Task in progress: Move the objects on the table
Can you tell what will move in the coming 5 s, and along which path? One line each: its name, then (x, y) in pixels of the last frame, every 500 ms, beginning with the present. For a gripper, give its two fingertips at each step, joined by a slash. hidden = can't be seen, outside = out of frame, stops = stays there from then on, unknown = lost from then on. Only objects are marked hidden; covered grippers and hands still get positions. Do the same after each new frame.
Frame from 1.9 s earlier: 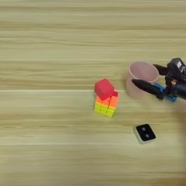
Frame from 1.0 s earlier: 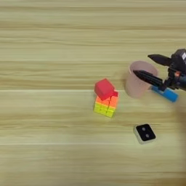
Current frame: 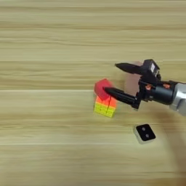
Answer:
red cube block: (104, 89) (104, 89) (104, 89) (104, 89) (104, 88) (106, 86) (120, 82) (139, 85) (149, 95) (149, 102) (147, 107)
black robot gripper: (103, 88)/(115, 65) (91, 93)/(104, 69) (91, 96)/(104, 74) (92, 98)/(104, 79) (94, 97)/(104, 83) (98, 94)/(106, 84) (113, 93)/(121, 80) (132, 97)/(140, 83) (142, 105)/(149, 93) (142, 112)/(148, 99) (140, 116)/(146, 103)

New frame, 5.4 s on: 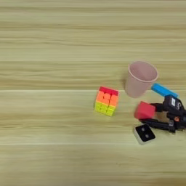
black robot gripper: (139, 120)/(144, 106) (138, 122)/(144, 101) (140, 119)/(146, 95) (144, 109)/(152, 86) (148, 97)/(158, 75) (150, 86)/(161, 63) (152, 74)/(165, 51) (147, 70)/(160, 41) (132, 84)/(143, 51) (121, 96)/(129, 65) (113, 105)/(120, 76)

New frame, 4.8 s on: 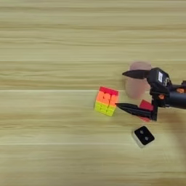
Rubik's cube: (106, 101) (106, 101) (106, 101) (106, 101) (106, 101) (103, 99) (101, 93) (108, 74) (139, 44) (169, 33) (175, 50)
black robot gripper: (115, 104)/(122, 74) (109, 107)/(117, 79) (104, 109)/(113, 84) (103, 111)/(112, 87) (105, 109)/(112, 91) (104, 108)/(111, 89) (101, 102)/(110, 83) (108, 85)/(118, 65) (136, 54)/(150, 38) (164, 40)/(179, 26) (169, 56)/(183, 43)

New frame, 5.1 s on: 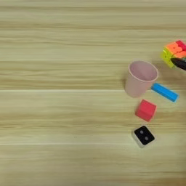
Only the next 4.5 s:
Rubik's cube: (176, 54) (177, 67) (176, 74) (173, 75) stops
black robot gripper: (171, 59)/(184, 46) (172, 72)/(185, 59) (171, 79)/(184, 66) (169, 80)/(184, 67) (165, 79)/(184, 66) (164, 72)/(184, 60) (163, 61)/(185, 50) (162, 58)/(183, 44) (161, 61)/(178, 44) (159, 64)/(173, 43)

